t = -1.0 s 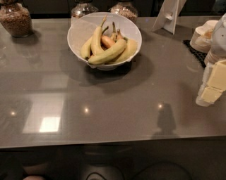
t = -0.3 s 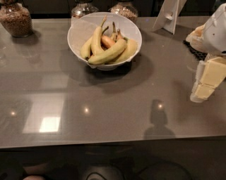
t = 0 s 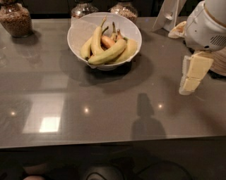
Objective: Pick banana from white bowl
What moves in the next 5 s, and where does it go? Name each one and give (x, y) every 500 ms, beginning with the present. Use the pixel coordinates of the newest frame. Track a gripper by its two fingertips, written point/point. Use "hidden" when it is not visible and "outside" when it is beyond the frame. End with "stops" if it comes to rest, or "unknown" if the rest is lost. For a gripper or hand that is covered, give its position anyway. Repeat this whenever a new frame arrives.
robot gripper: (184, 92)/(170, 35) (167, 80)/(149, 28) (151, 67)/(131, 20) (140, 60)/(120, 14) (133, 56)/(112, 11) (131, 56)/(111, 13) (126, 56)/(109, 20) (120, 53)/(107, 30) (118, 56)/(106, 36) (119, 58)/(107, 41) (119, 60)/(108, 45)

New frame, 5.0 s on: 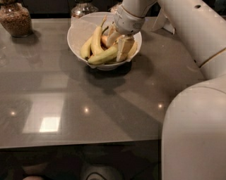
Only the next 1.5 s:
yellow-green banana: (109, 54) (109, 54) (109, 50) (108, 47)
robot gripper: (119, 60)/(108, 45) (119, 59)/(109, 47) (120, 56)/(111, 44) (121, 53)/(113, 40)

